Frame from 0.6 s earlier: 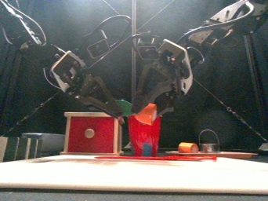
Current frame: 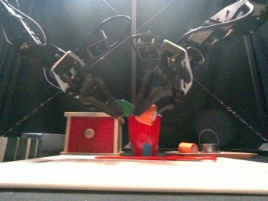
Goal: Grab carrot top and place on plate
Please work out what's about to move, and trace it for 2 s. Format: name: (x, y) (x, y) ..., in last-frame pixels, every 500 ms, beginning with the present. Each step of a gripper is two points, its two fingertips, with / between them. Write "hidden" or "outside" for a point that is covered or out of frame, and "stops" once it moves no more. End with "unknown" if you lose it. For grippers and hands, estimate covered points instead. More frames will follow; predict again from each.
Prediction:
toy carrot top with green leaf: (138, 112) (139, 112) (155, 112) (206, 115) (227, 131)
robot's left gripper: (114, 104)/(111, 101) (115, 105)/(111, 98) (114, 93)/(110, 83) (109, 93)/(104, 83) (109, 93)/(104, 84)
robot's right gripper: (142, 100)/(148, 110) (142, 100)/(148, 110) (160, 97)/(165, 107) (212, 111)/(221, 114) (224, 125)/(237, 127)

